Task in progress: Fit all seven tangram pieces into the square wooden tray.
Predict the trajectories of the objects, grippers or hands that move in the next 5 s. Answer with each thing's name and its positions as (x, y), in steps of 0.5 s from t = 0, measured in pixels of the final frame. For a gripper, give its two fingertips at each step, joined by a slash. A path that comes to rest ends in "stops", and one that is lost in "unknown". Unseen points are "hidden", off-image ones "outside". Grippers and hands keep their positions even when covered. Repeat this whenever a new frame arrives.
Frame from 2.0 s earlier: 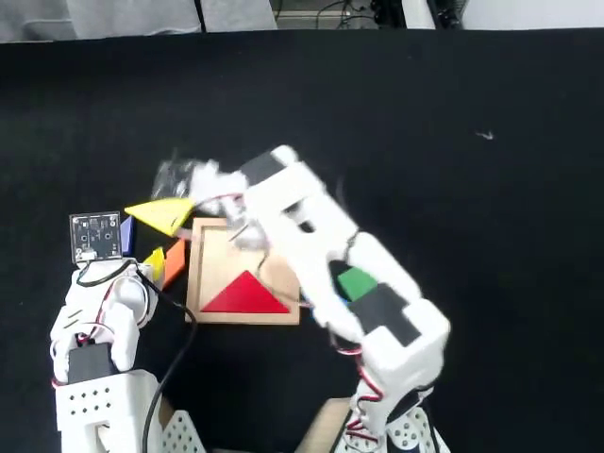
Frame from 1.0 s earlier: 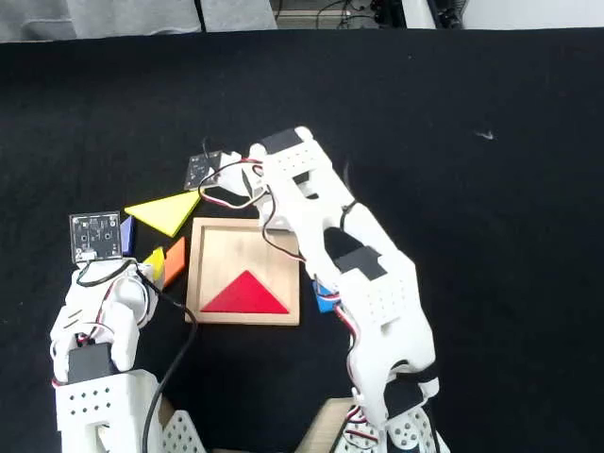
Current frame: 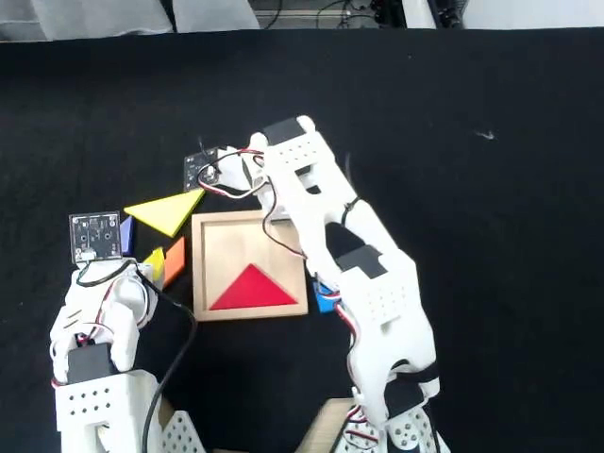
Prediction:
left gripper: (160, 249)/(118, 264) (159, 247)/(118, 263) (159, 245)/(117, 262) (173, 258)/(129, 265) (171, 251)/(128, 264) (170, 251)/(128, 264) (175, 235)/(126, 249) (174, 210)/(130, 217) (172, 205)/(134, 200) (169, 230)/(139, 204) (170, 238)/(144, 206)
right gripper: (278, 219)/(292, 212) (289, 208)/(304, 200) (300, 196)/(316, 187) (354, 257)/(371, 247) (368, 271)/(385, 264) (381, 276)/(398, 271) (380, 277)/(397, 273) (380, 279)/(397, 274) (377, 281)/(394, 276) (370, 286)/(387, 280) (366, 288)/(383, 282)

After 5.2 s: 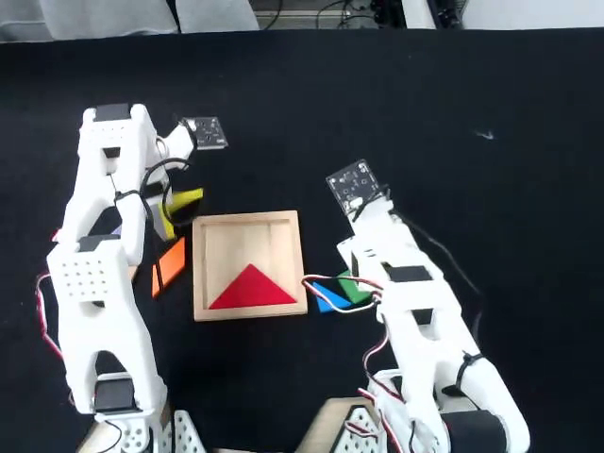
large yellow triangle: (165, 208) (167, 199) (169, 198) (158, 170) (154, 195) (171, 225) (198, 249) (209, 257) (208, 257) (201, 258) (200, 256)
left gripper: (172, 237)/(146, 206) (174, 236)/(151, 205) (162, 208)/(156, 196) (161, 174)/(151, 165) (165, 196)/(148, 193) (186, 223)/(167, 221) (210, 249)/(192, 248) (219, 258)/(202, 257) (218, 257)/(201, 256) (210, 261)/(192, 260) (209, 257)/(191, 255)

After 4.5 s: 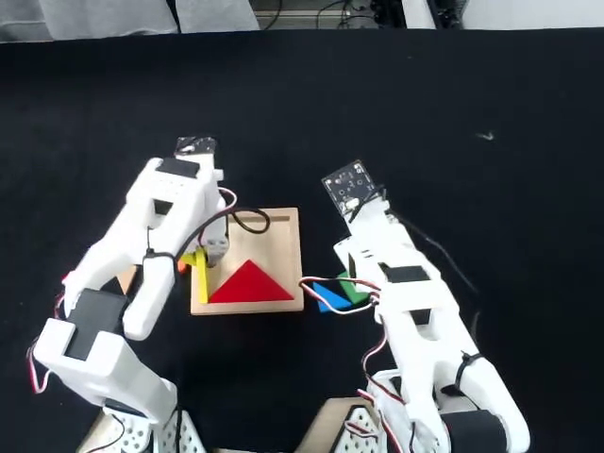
square wooden tray: (246, 260) (244, 259) (243, 259) (243, 259) (243, 259) (243, 259) (243, 259) (241, 261) (232, 271) stops
large red triangle: (249, 287) (247, 285) (246, 284) (246, 284) (246, 284) (246, 284) (246, 284) (243, 287) (231, 297) stops
large yellow triangle: (201, 258) (200, 256) (200, 255) (208, 254) (215, 255) (217, 257) (217, 257) (214, 259) (202, 270) stops
left gripper: (210, 261)/(192, 260) (209, 257)/(191, 255) (218, 253)/(189, 249) (228, 248)/(194, 242) (250, 273)/(224, 260) (262, 260)/(242, 251) (270, 256)/(251, 248) (257, 261)/(242, 253) (242, 255)/(228, 247) (214, 206)/(196, 200) (132, 229)/(111, 228)

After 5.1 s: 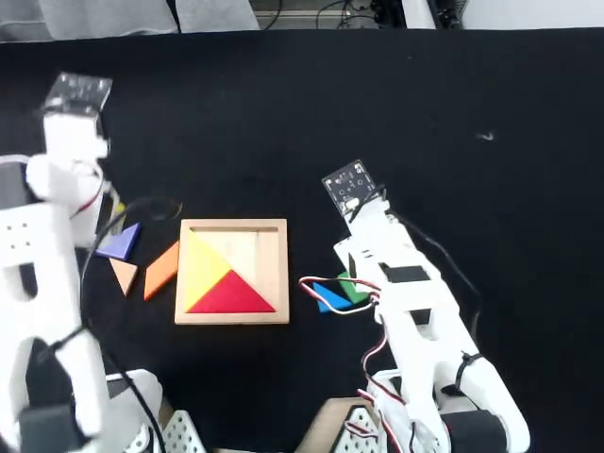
orange parallelogram: (162, 270) (162, 270) (162, 270) (162, 270) (162, 270) (162, 269) (159, 263) (176, 257) (206, 253) (238, 257) (270, 271)
small tan triangle: (124, 274) hidden hidden hidden hidden hidden hidden hidden hidden (108, 268) (108, 268)
left gripper: (115, 233)/(94, 233) (128, 267)/(106, 275) (147, 292)/(122, 298) (166, 297)/(138, 290) (167, 293)/(137, 280) (167, 289)/(141, 270) (163, 273)/(147, 258) (180, 260)/(167, 251) (213, 253)/(198, 247) (246, 253)/(230, 250) (279, 265)/(262, 265)
right gripper: (362, 290)/(379, 283) (362, 291)/(379, 284) (362, 292)/(379, 285) (362, 292)/(379, 285) (362, 292)/(379, 285) (362, 292)/(379, 285) (362, 292)/(379, 285) (362, 292)/(379, 285) (362, 292)/(379, 285) (370, 290)/(387, 284) (389, 286)/(406, 282)

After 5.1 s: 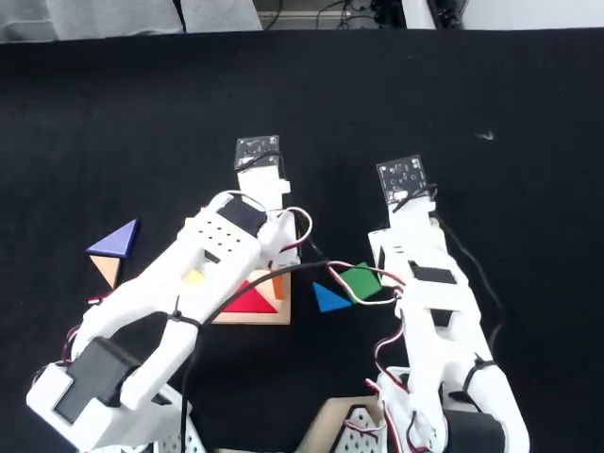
orange parallelogram: (277, 274) (277, 278) (277, 280) (273, 280) (268, 278) (263, 277) (264, 278) (269, 280) stops
left gripper: (285, 267)/(269, 268) (285, 273)/(269, 274) (287, 276)/(268, 277) (282, 274)/(262, 275) (272, 269)/(251, 271) (262, 265)/(240, 267) (263, 267)/(242, 268) (271, 273)/(253, 273) (269, 271)/(253, 271) (228, 238)/(210, 240) (136, 268)/(116, 275)

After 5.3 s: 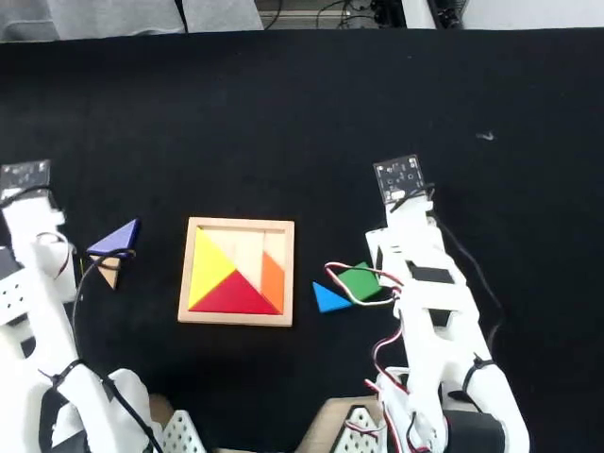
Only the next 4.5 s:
left gripper: (80, 287)/(60, 295) (73, 270)/(53, 284) (107, 244)/(83, 256) (123, 238)/(94, 247) (139, 244)/(101, 245) (145, 268)/(106, 245) (148, 272)/(108, 246) (150, 271)/(111, 246) (149, 267)/(111, 243) (142, 257)/(111, 238)

